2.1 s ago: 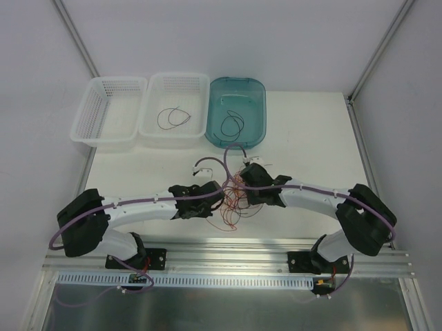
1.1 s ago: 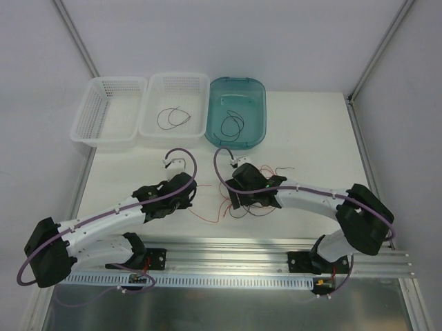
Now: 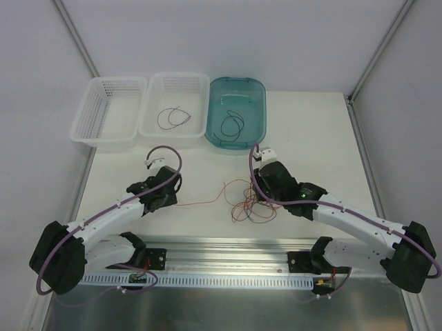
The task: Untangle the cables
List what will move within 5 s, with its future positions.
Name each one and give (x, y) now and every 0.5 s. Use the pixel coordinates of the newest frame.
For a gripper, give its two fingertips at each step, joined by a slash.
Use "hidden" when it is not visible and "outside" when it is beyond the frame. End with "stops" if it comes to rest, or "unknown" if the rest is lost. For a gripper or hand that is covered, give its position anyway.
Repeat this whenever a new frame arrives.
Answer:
single orange cable: (222, 198) (230, 203) (227, 206) (227, 206) (226, 204) (212, 191) (190, 189) (202, 191) (201, 191) (200, 184) (193, 177)
tangle of orange and dark cables: (255, 202) (250, 205) (247, 208) (247, 207) (247, 203) (246, 204) (238, 200) (232, 201) (235, 203) (256, 191) (275, 193)
robot's left gripper: (163, 199)/(172, 198) (191, 183)/(212, 191) (221, 178)/(234, 191) (233, 189)/(235, 191) (223, 181)/(224, 181) (181, 159)/(182, 159) (143, 159)/(144, 159) (176, 168)/(177, 168) (175, 168)/(176, 168) (148, 171)/(149, 170) (126, 164)/(127, 164)
robot's right gripper: (254, 187)/(254, 187) (246, 190)/(246, 190) (241, 195)/(241, 195) (242, 194)/(242, 194) (254, 190)/(255, 190) (266, 193)/(266, 193) (268, 195)/(275, 195) (227, 192)/(243, 184) (225, 196)/(226, 195) (255, 180)/(255, 180) (275, 183)/(279, 184)

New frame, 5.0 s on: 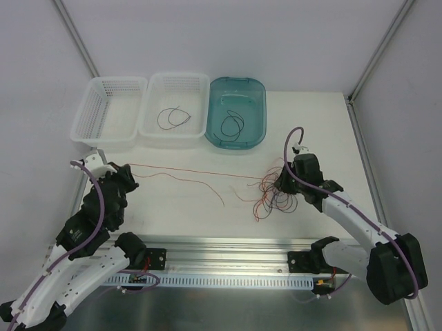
single orange cable: (193, 177) (187, 180) (186, 180) (197, 176) (211, 171) (220, 168) (218, 168) (213, 166) (182, 134) (138, 111) (107, 94)
tangle of orange and dark cables: (275, 193) (274, 196) (274, 197) (265, 196) (255, 194) (246, 193) (240, 193) (236, 194) stops
robot's left gripper: (126, 164)/(127, 164) (126, 161)/(127, 161) (136, 162)/(137, 162) (129, 164)/(130, 164) (138, 167)/(145, 166) (174, 170)/(193, 176) (201, 169)/(217, 179) (207, 162)/(208, 162) (161, 112)/(163, 112) (110, 53)/(111, 53) (43, 2)/(45, 2)
robot's right gripper: (275, 183)/(279, 184) (277, 191)/(289, 192) (248, 187)/(260, 179) (247, 192)/(255, 185) (250, 175)/(250, 175) (247, 136)/(247, 136) (223, 150)/(223, 150) (218, 158)/(220, 157) (227, 185)/(245, 171) (238, 196)/(256, 181) (235, 205)/(252, 190)

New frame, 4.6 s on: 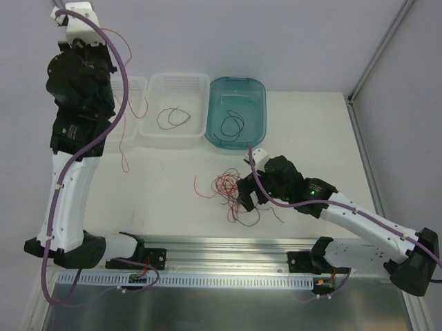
single orange cable: (126, 105) (100, 90) (112, 105) (114, 121) (115, 129) (112, 125) (108, 122) (107, 120) (106, 117) (106, 112) (117, 118)
robot's left gripper: (90, 37)/(91, 37) outside (86, 56)/(87, 56) (102, 105)/(103, 104) (85, 106)/(110, 94) (100, 160)/(125, 155) (99, 155)/(119, 154) (108, 152)/(109, 152) (98, 138)/(99, 138) (80, 82)/(81, 82) (99, 113)/(108, 110)
robot's right gripper: (238, 199)/(256, 184) (234, 206)/(251, 192) (234, 205)/(251, 192) (235, 206)/(253, 193) (239, 208)/(256, 195) (241, 212)/(258, 198) (240, 212)/(257, 199) (239, 213)/(256, 200) (239, 211)/(256, 198) stops

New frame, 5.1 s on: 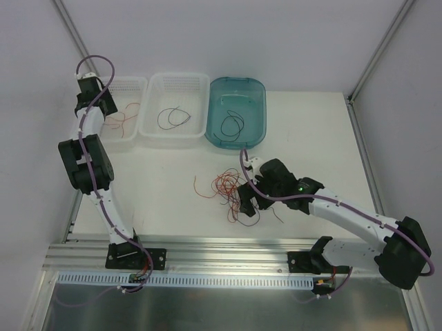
tangle of orange and dark cables: (234, 194) (234, 194) (234, 194) (238, 196) (233, 194) (223, 191) (212, 190) (212, 193) (211, 198) stops
robot's left gripper: (97, 114)/(111, 109) (123, 101)/(147, 95) (187, 174)/(209, 175) (210, 186)/(232, 188) (222, 188)/(223, 188) (193, 186)/(194, 186) (185, 185)/(186, 185) (193, 190)/(194, 190) (189, 204)/(190, 204) (186, 209)/(187, 209) (186, 210)/(187, 210)
robot's right gripper: (241, 209)/(258, 197) (245, 205)/(264, 194) (246, 206)/(261, 200) (251, 203)/(252, 203) (260, 194)/(260, 194) (310, 175)/(310, 175) (285, 193)/(296, 192) (244, 183)/(256, 180) (223, 186)/(232, 182) (220, 186)/(226, 184) (216, 182)/(220, 181)

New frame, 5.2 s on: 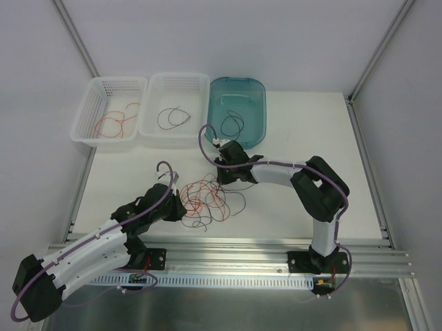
tangle of orange and dark cables: (209, 201) (218, 200) (226, 200) (226, 199) (225, 199) (228, 196) (243, 195) (247, 200) (246, 204) (246, 202) (245, 200)
robot's left gripper: (185, 210)/(186, 210) (179, 209)/(180, 209) (178, 203)/(179, 203) (185, 198)/(186, 198) (188, 199)/(189, 199) (181, 201)/(194, 202) (181, 196)/(201, 198) (195, 192)/(212, 201) (209, 178)/(227, 189) (222, 170)/(237, 176) (227, 158)/(228, 159)
robot's right gripper: (218, 180)/(219, 180) (245, 160)/(245, 160) (282, 184)/(282, 184) (253, 187)/(266, 180) (222, 205)/(232, 197) (233, 192)/(233, 192) (267, 171)/(267, 171) (253, 170)/(253, 170) (238, 181)/(238, 181) (246, 179)/(246, 179) (257, 177)/(258, 177)

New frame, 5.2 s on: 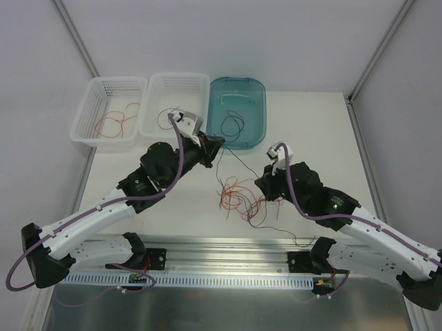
tangle of orange and dark cables: (244, 199) (243, 199) (241, 199) (238, 197) (234, 197) (232, 200) (233, 201) (233, 201) (233, 201) (232, 201) (231, 197)
robot's left gripper: (224, 138)/(225, 139) (213, 135)/(214, 136) (192, 152)/(193, 153) (171, 131)/(172, 132) (155, 132)/(159, 132) (164, 160)/(179, 163) (179, 180)/(200, 181) (194, 188)/(210, 183) (208, 191)/(215, 189) (204, 181)/(205, 181) (175, 152)/(176, 152)
robot's right gripper: (256, 181)/(256, 181) (247, 179)/(247, 179) (244, 184)/(244, 184) (234, 176)/(234, 176) (240, 182)/(240, 182) (244, 186)/(244, 186) (243, 187)/(243, 187) (244, 187)/(244, 187) stops

